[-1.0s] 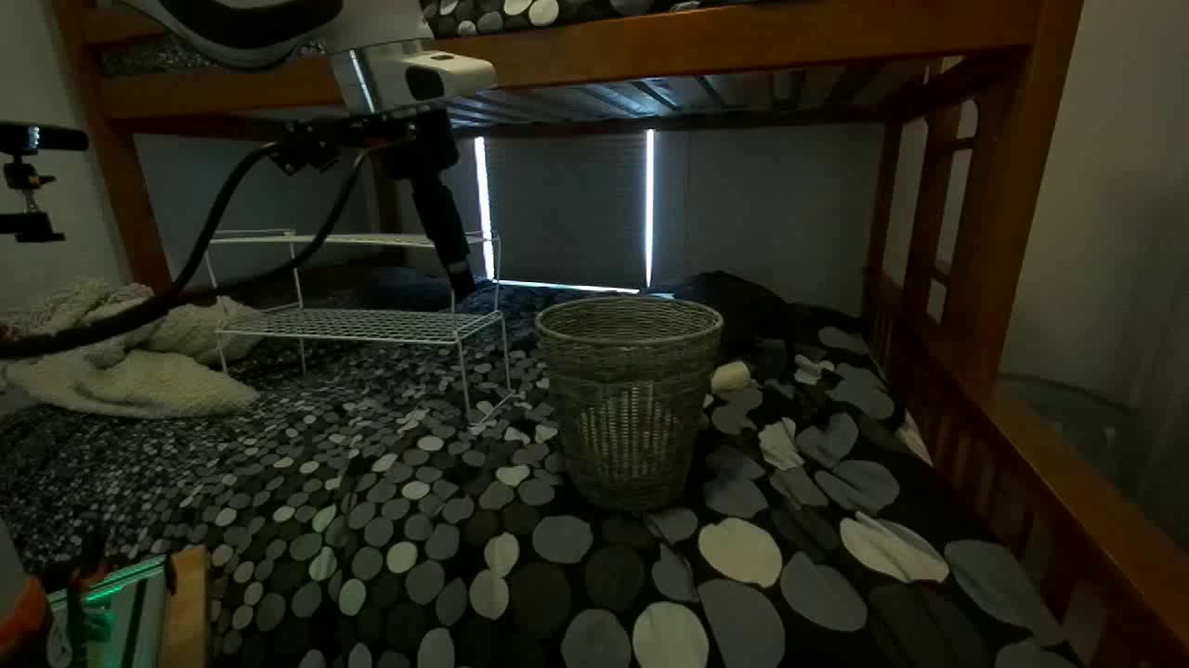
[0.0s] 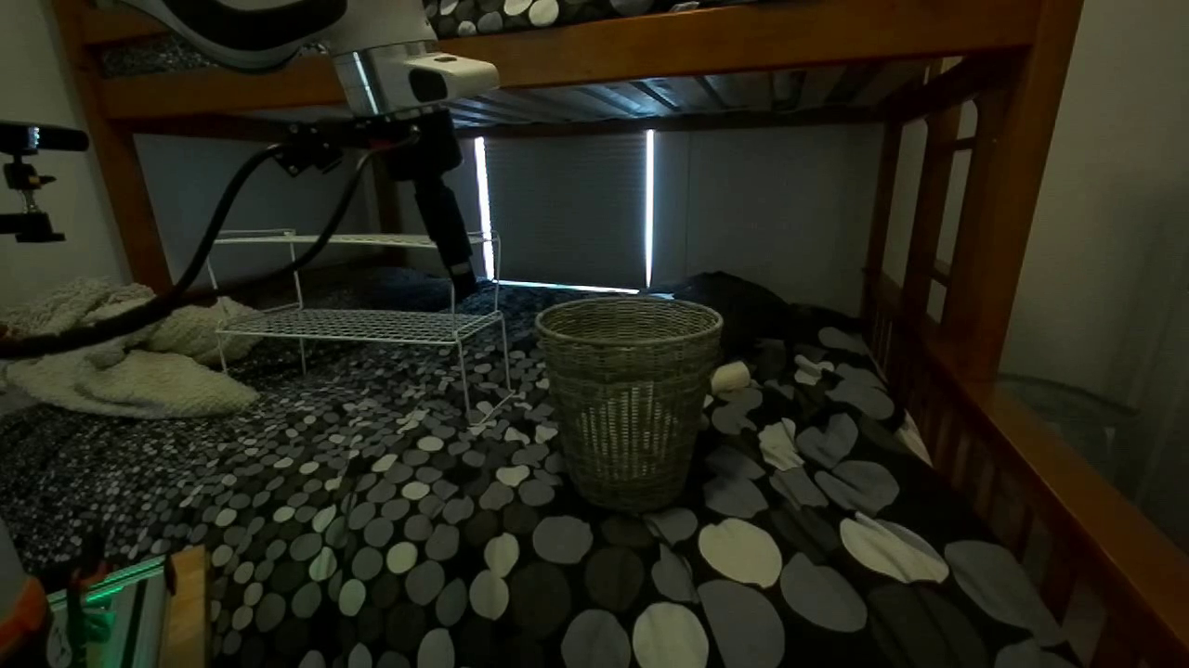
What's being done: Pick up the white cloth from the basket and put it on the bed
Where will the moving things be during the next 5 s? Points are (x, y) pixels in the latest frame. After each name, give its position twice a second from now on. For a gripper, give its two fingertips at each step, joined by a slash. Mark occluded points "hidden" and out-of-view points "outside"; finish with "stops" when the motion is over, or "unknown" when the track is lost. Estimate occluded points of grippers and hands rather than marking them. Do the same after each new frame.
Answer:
gripper: (471, 294)/(457, 269) (521, 292)/(500, 272) (580, 293)/(549, 282) (615, 322)/(579, 311) (616, 319)/(579, 309) (626, 338)/(589, 327) (643, 371)/(605, 359) (646, 398)/(608, 384) (643, 417)/(616, 407) (633, 409)/(628, 407) (634, 384)/(631, 383)

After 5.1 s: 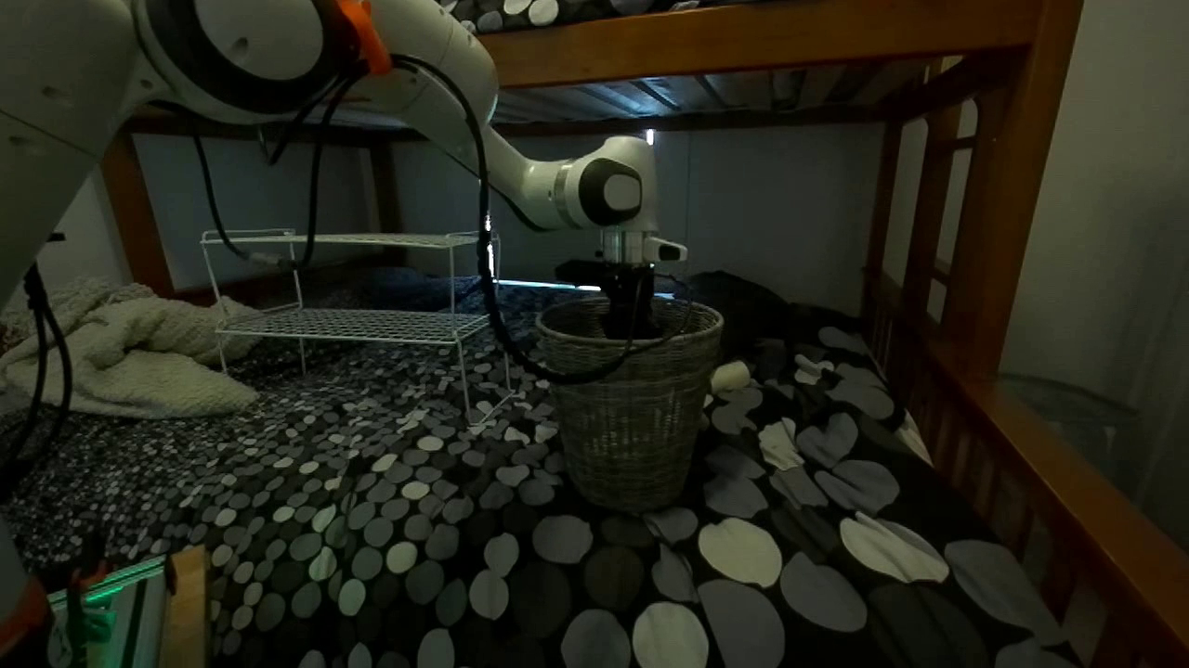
white cloth: (630, 416) (632, 339) (614, 279) (576, 246) (532, 260) (488, 274) (469, 298) (453, 323) (435, 377) (457, 418) (467, 433)
gripper: (634, 376)/(631, 375) (632, 296)/(629, 295) (610, 217)/(608, 217) (550, 185)/(548, 184) (481, 210)/(478, 209) (477, 215)/(475, 213) (466, 221)/(463, 220) (439, 257)/(437, 256) (428, 314)/(426, 313) (448, 357)/(447, 356) (475, 378)/(472, 375)

